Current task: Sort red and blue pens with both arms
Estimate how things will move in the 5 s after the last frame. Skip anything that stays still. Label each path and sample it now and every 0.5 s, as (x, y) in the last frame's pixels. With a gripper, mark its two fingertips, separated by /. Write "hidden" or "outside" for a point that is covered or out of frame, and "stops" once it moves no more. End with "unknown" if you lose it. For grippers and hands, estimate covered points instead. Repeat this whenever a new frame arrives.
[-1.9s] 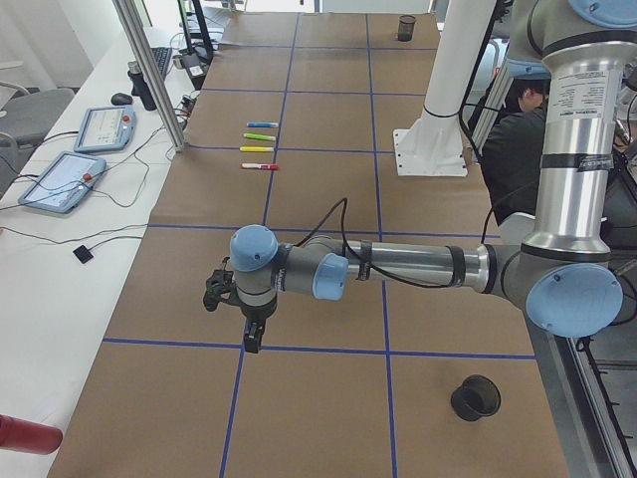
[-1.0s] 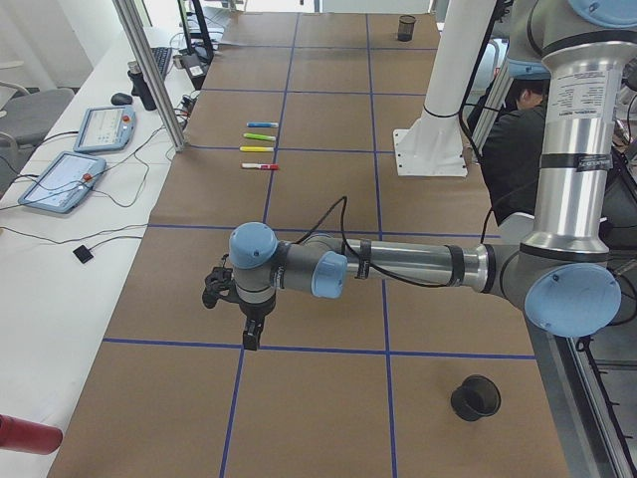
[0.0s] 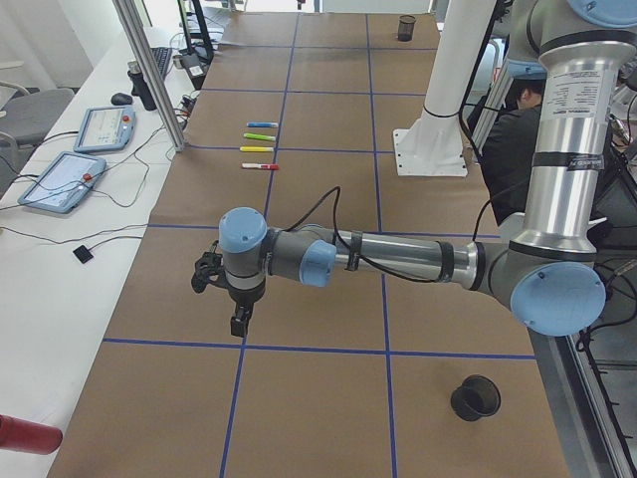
robot's left gripper: (242, 331)/(253, 298) (219, 286)/(233, 258) (213, 227)/(228, 204) (220, 183)/(231, 163) (232, 169)/(242, 152) (245, 167)/(254, 150) (252, 169)/(260, 153) (254, 169)/(262, 154) (256, 172)/(263, 158) (263, 173)/(269, 160) (265, 172)/(268, 165)
robot's right gripper: (300, 13)/(304, 7) (290, 13)/(292, 7) (287, 21)/(288, 15) (287, 28)/(288, 22) (284, 39)/(285, 33) (278, 54)/(280, 47) (274, 68)/(277, 60) (272, 80)/(274, 71) (270, 84)/(273, 75) stops

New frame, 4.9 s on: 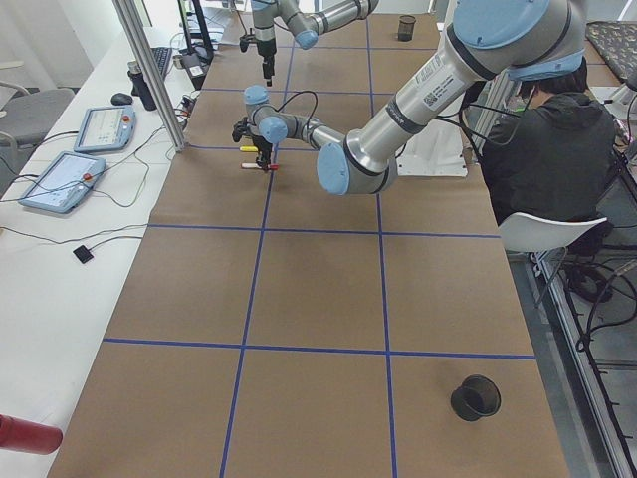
red and white marker: (260, 166) (253, 158) (242, 158) (230, 159) (220, 160) stops
robot's left gripper: (265, 173)/(268, 164) (261, 162)/(262, 160) (243, 158)/(244, 155) (232, 162)/(232, 159) (228, 164)/(229, 161) stops
robot's right gripper: (270, 87)/(272, 77) (270, 87)/(272, 77) (272, 94)/(274, 84) (266, 113)/(270, 102) (268, 122)/(271, 111) (269, 124)/(270, 117) (269, 127)/(270, 120) (270, 129)/(271, 122) (270, 129)/(272, 123) (271, 128)/(272, 125) (268, 122)/(269, 120)

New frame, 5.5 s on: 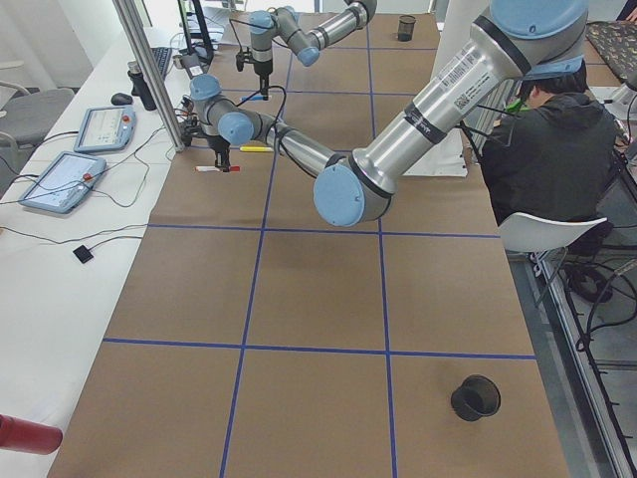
red and white marker: (218, 168) (204, 185) (214, 214) (226, 246) (245, 279) (300, 318) (326, 330) (328, 323) (330, 315) (330, 310) (328, 308)
blue marker: (255, 98) (258, 76) (277, 55) (298, 34) (320, 15) (348, 8) (372, 4) (384, 4) (395, 4) (403, 4) (406, 4)
robot's left gripper: (226, 172)/(227, 169) (213, 191)/(215, 187) (204, 207)/(206, 204) (217, 238)/(220, 235) (254, 286)/(257, 281) (311, 324)/(313, 318) (338, 335)/(339, 329) (344, 324)/(345, 319) (344, 318)/(345, 313) (342, 315)/(343, 309) (340, 313)/(341, 308)
robot's right gripper: (265, 101)/(266, 99) (269, 77)/(269, 75) (276, 49)/(275, 47) (300, 27)/(299, 24) (332, 14)/(331, 11) (357, 7)/(356, 5) (381, 2)/(380, 1) outside outside (411, 1)/(412, 0) (413, 2)/(414, 1)

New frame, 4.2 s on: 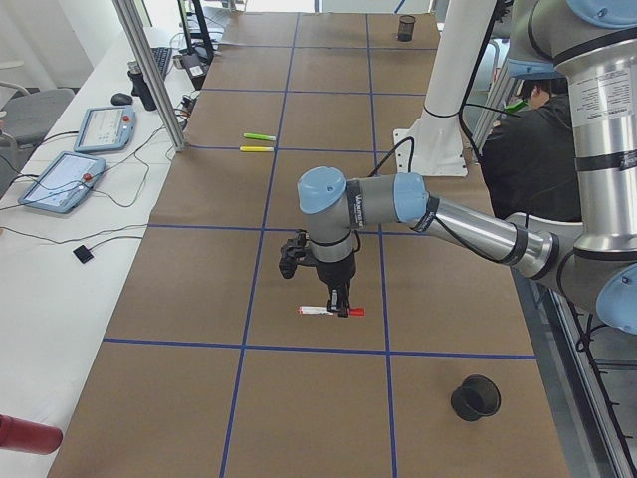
red and white marker: (331, 311) (329, 309) (327, 308) (325, 305) (323, 303) (321, 301) stops
blue marker: (401, 4) (404, 4) (407, 4) (409, 5) (411, 6) (412, 7) (413, 8) (410, 15) (407, 23) (405, 27) (406, 28)
robot's left gripper: (343, 316)/(344, 310) (340, 314)/(341, 308) (340, 313)/(341, 307) (339, 311)/(340, 306) (336, 308)/(337, 303) (333, 306)/(334, 300) stops
robot's right gripper: outside (412, 2)/(413, 1) (414, 2)/(415, 1) (416, 3)/(417, 3) (418, 5)/(420, 5) (417, 7)/(419, 6) (420, 6)/(421, 5) (420, 5)/(422, 4) (419, 5)/(422, 3) (410, 4)/outside (394, 5)/outside

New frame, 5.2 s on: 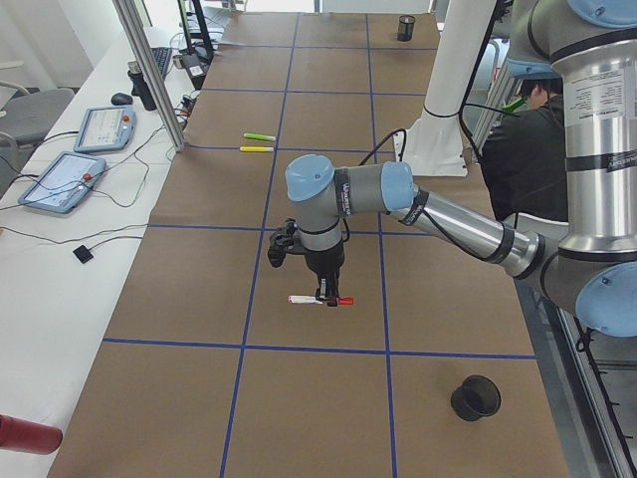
red and white marker: (320, 300) (346, 331) (374, 361) (416, 369) (451, 375) hidden hidden hidden hidden hidden (481, 392)
robot's left gripper: (333, 305)/(334, 300) (344, 328)/(345, 322) (390, 364)/(389, 357) (442, 380)/(438, 374) (467, 368)/(462, 362) (486, 360)/(480, 355) (500, 363)/(494, 358) (508, 369)/(501, 365) (507, 373)/(499, 369) (515, 387)/(478, 363) (467, 390)/(434, 360)
robot's right gripper: (386, 5)/outside (364, 3)/outside (335, 4)/outside (319, 8)/(325, 1) (314, 9)/(321, 2) (312, 7)/(319, 1) stops

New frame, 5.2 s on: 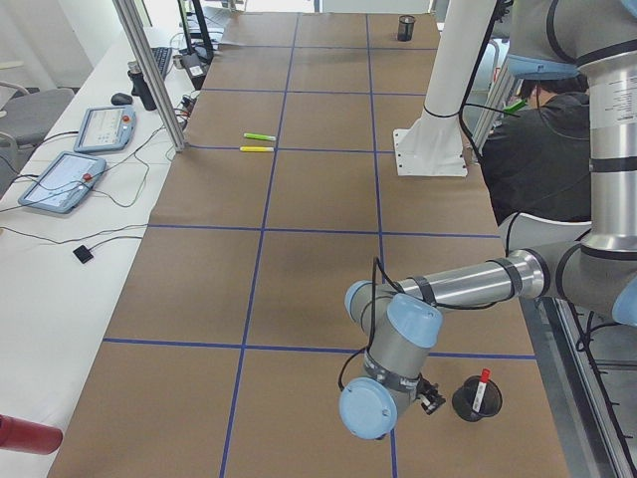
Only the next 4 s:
robot's left gripper: (436, 386)/(405, 354) (352, 367)/(331, 331) (294, 354)/(288, 315) (265, 339)/(270, 302) (260, 335)/(267, 299) (261, 342)/(268, 305) (264, 346)/(270, 309) stops

